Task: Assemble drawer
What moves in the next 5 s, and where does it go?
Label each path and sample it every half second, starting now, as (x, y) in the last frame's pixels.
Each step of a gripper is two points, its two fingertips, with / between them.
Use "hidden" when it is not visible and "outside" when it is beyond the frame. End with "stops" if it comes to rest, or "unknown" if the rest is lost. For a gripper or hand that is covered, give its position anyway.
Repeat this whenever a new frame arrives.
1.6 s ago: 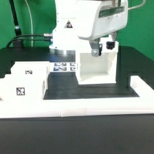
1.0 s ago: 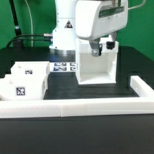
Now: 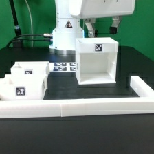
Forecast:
white drawer housing: (97, 61) (97, 61) (97, 61) (97, 61) (97, 61) (97, 61) (98, 61) (98, 63) (97, 70) (96, 71) (96, 71)
gripper: (95, 36)/(112, 34) (93, 33)/(113, 32) (99, 34)/(121, 32) (99, 36)/(121, 35) (102, 45)/(123, 42) (107, 45)/(119, 44) (112, 44)/(114, 44) (112, 45)/(113, 45) (112, 50)/(113, 50) (113, 51)/(114, 51) (116, 54)/(117, 53)

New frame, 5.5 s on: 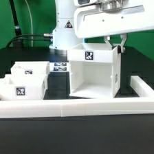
white drawer housing: (94, 70) (102, 69) (105, 68) (109, 68) (115, 70) (121, 73) (124, 75) stops
gripper: (117, 53)/(119, 53) (118, 53)/(119, 53) (121, 53)/(122, 53) (121, 53)/(122, 53) (128, 58)/(129, 58) (134, 61)/(135, 61) (137, 62)/(138, 62) (135, 63)/(141, 64) (132, 62)/(146, 64) (119, 46)/(137, 44) (113, 42)/(131, 39)

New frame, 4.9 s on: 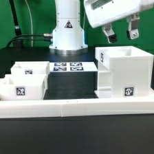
gripper: (115, 42)/(132, 38) (93, 42)/(119, 36) (87, 43)/(115, 36) (55, 49)/(82, 45) (52, 52)/(79, 49) (41, 63)/(66, 62) (32, 68)/(58, 66) (28, 76)/(53, 74) (29, 87)/(54, 86) (31, 88)/(52, 88) (41, 88)/(45, 88)

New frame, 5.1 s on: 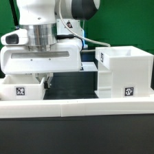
white drawer with knob: (23, 87) (23, 87) (33, 76) (37, 78) (44, 80) (51, 81) (59, 82) (65, 83) (71, 85) (74, 86) (76, 87)
gripper: (42, 88)/(44, 88) (43, 88)/(44, 88) (52, 76)/(54, 76) (54, 76)/(56, 76) (52, 76)/(53, 76) (55, 76)/(56, 76) (57, 77)/(57, 77) (57, 78)/(57, 77) (67, 80)/(67, 80) (68, 81)/(68, 81) (68, 82)/(68, 82)

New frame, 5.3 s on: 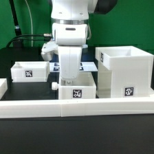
white drawer with knob: (77, 88) (78, 89) (79, 88) (82, 89) (85, 89) (89, 89) (91, 90) stops
gripper: (68, 83)/(68, 83) (69, 85)/(69, 84) (70, 85)/(70, 85) (73, 86)/(73, 85) (73, 86)/(73, 85) (79, 86)/(79, 86) (82, 87)/(82, 86) (82, 87)/(82, 86) stops

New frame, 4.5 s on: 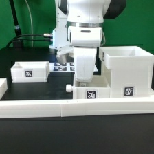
white drawer with knob: (91, 90) (91, 90) (91, 90) (91, 90) (93, 89) (95, 89) (96, 90) stops
gripper: (82, 87)/(82, 86) (83, 87)/(83, 86) (83, 86)/(83, 86) (82, 86)/(82, 86) (84, 86)/(84, 85) (86, 86)/(86, 86) (85, 86)/(85, 85) (86, 87)/(85, 79) (74, 76)/(73, 68) (55, 81)/(55, 72) (48, 91)/(47, 81)

